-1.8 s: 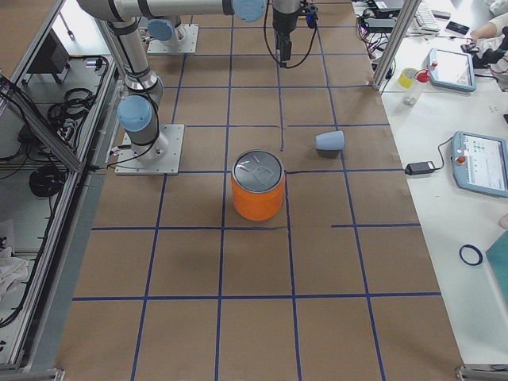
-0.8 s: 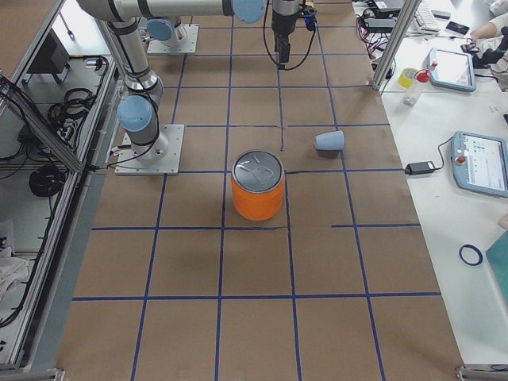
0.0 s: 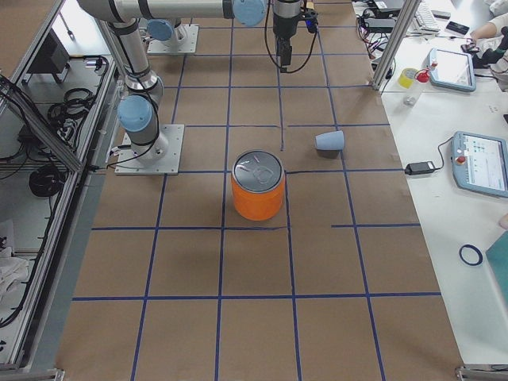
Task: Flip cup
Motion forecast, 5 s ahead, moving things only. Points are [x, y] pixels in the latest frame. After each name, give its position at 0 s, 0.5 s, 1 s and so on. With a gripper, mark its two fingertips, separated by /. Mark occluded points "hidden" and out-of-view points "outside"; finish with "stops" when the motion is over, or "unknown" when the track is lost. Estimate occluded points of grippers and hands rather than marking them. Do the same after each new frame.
light blue cup: [329, 141] [329, 141] [329, 141] [329, 141] [329, 142] [329, 143] [330, 143] [331, 142] [329, 134] [319, 108] [310, 81]
robot's right gripper: [280, 57]/[283, 73] [286, 60]/[289, 76] [302, 77]/[306, 92] [319, 103]/[323, 119] [329, 121]/[332, 136] [331, 134]/[335, 149] [330, 137]/[334, 152] [329, 139]/[332, 154] [332, 132]/[336, 144] [325, 94]/[335, 102] [308, 77]/[323, 76]

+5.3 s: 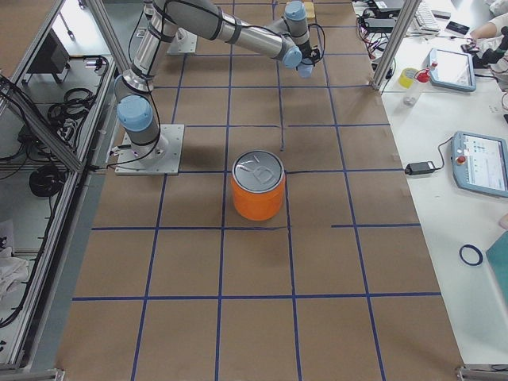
light blue cup: [305, 68] [296, 67] [290, 66] stops
robot's left gripper: outside outside outside outside outside outside outside [281, 8]/[282, 12] [284, 37]/[286, 38] [285, 55]/[287, 54] [287, 62]/[289, 59]
robot's right gripper: [298, 70]/[313, 67] [288, 67]/[303, 63] [282, 69]/[296, 65] [282, 69]/[296, 66] [281, 70]/[296, 66] [282, 66]/[298, 62] [287, 58]/[305, 55] [295, 65]/[311, 70] [298, 68]/[306, 81] [283, 54]/[286, 69] [281, 50]/[283, 65]

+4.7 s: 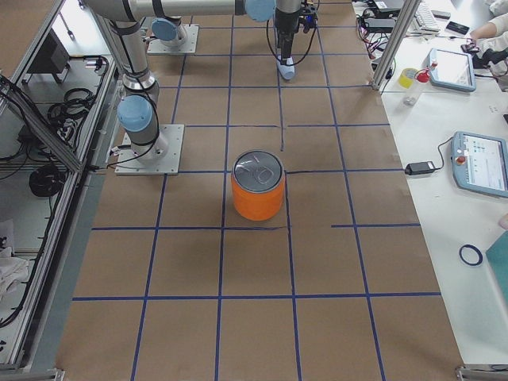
light blue cup: [286, 67] [288, 65] [290, 61] [298, 46] [304, 32] [307, 24] [306, 28] [306, 33] stops
robot's left gripper: [285, 59]/[287, 57] [288, 63]/[289, 60] [292, 57]/[292, 57] [301, 42]/[301, 42] [309, 27]/[309, 27] [310, 21]/[310, 22] [306, 26]/[306, 27] [306, 31]/[305, 32] [308, 25]/[306, 30] [308, 6]/[305, 16] outside

